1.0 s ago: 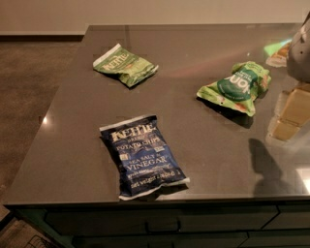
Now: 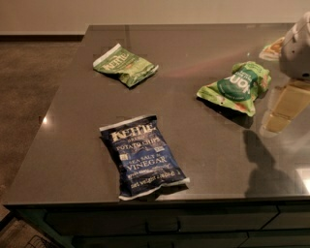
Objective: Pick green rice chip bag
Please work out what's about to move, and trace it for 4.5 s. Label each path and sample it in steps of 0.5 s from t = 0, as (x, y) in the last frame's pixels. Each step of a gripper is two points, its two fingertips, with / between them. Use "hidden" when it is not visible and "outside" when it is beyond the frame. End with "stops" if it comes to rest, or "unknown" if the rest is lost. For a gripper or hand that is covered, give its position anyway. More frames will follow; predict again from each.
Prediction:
green rice chip bag: (236, 88) (236, 88) (236, 88) (236, 88) (236, 88) (236, 88) (236, 91) (237, 91) (236, 85) (234, 67)
robot gripper: (267, 134)/(260, 57) (259, 123)/(248, 51) (260, 110)/(239, 47) (261, 102)/(231, 48) (261, 103)/(226, 54) (259, 104)/(226, 63) (251, 102)/(229, 75) (247, 96)/(233, 78) (244, 88)/(233, 71) (240, 72)/(231, 55)

